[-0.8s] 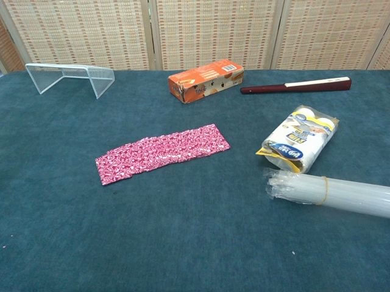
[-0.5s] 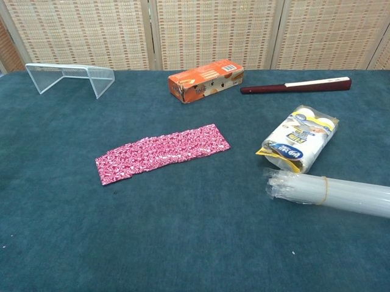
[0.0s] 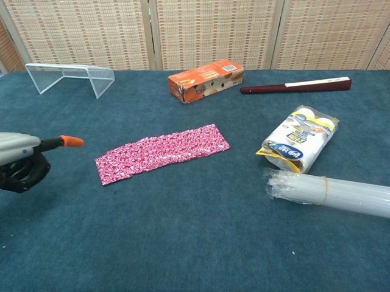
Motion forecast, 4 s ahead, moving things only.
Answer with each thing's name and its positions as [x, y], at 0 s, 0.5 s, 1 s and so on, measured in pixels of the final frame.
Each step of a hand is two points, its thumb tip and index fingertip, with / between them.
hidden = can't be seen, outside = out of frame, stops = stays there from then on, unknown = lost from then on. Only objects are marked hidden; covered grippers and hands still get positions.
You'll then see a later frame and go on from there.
pink patterned playing card: [113, 168] [113, 168] [108, 168] [80, 170] [59, 172] [56, 173] stops
pink patterned playing card: [115, 167] [115, 167] [115, 167] [115, 167] [115, 167] [115, 167] [115, 167] [111, 169] [84, 185]
left robot hand: [45, 162]/[83, 143] [72, 172]/[108, 157] [77, 179]/[115, 165] [48, 183]/[87, 169] [17, 177]/[54, 171] [56, 175]/[93, 162] [73, 179]/[112, 168] [69, 182]/[107, 173] [41, 192]/[78, 190]

